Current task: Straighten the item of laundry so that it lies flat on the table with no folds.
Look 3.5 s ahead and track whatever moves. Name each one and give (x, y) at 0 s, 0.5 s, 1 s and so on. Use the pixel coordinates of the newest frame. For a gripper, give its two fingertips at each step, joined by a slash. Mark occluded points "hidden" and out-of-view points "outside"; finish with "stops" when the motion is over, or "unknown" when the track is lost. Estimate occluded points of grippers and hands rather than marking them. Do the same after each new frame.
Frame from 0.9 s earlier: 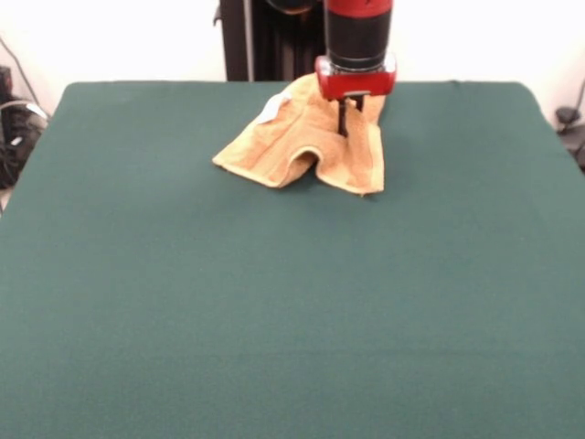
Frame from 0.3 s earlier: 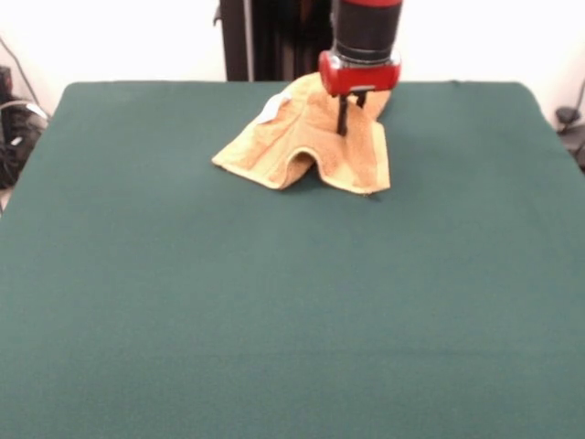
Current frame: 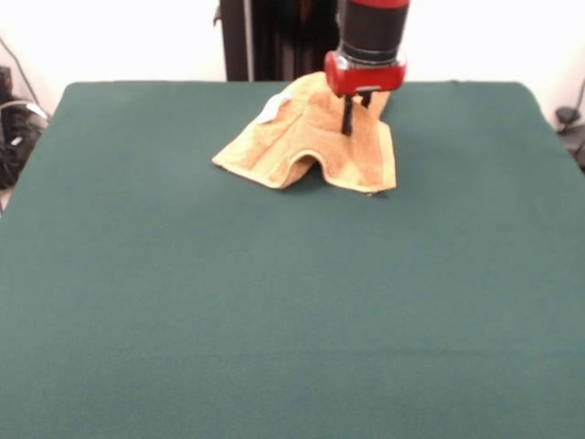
orange towel: (317, 135) (321, 137) (322, 137) (322, 137) (326, 138) (333, 138) (344, 141) (352, 145)
gripper: (353, 133)/(353, 133) (363, 145)/(363, 145) (363, 145)/(363, 145) (364, 145)/(364, 145) (378, 147)/(378, 147) (400, 147)/(400, 147) (418, 148)/(418, 148) (422, 150)/(422, 150)

